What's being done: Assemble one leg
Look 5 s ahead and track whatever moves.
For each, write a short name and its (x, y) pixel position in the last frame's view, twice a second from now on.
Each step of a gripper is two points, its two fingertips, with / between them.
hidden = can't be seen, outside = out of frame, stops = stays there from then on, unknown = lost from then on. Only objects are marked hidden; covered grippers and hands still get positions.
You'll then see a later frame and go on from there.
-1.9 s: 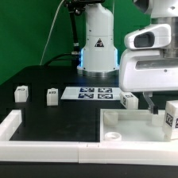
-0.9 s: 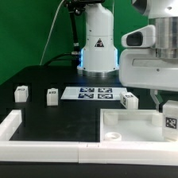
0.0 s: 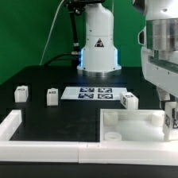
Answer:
gripper: (168, 111)/(176, 116) (160, 109)/outside (159, 114)/outside (162, 115)/outside (167, 114)/outside (169, 113)/outside (169, 112)/outside (162, 113)/outside (156, 118)/outside (164, 119)/outside (165, 119)/outside

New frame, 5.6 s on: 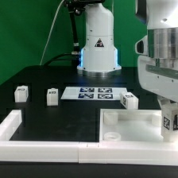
gripper: (169, 119)/outside (167, 116)/outside (160, 119)/outside (156, 120)/outside (164, 120)/outside (166, 118)/outside (168, 117)/(176, 122) (164, 115)/outside (159, 117)/outside (157, 119)/outside (166, 119)/outside

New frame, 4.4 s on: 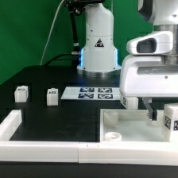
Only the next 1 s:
gripper: (157, 119)/outside (166, 119)/outside (165, 118)/outside

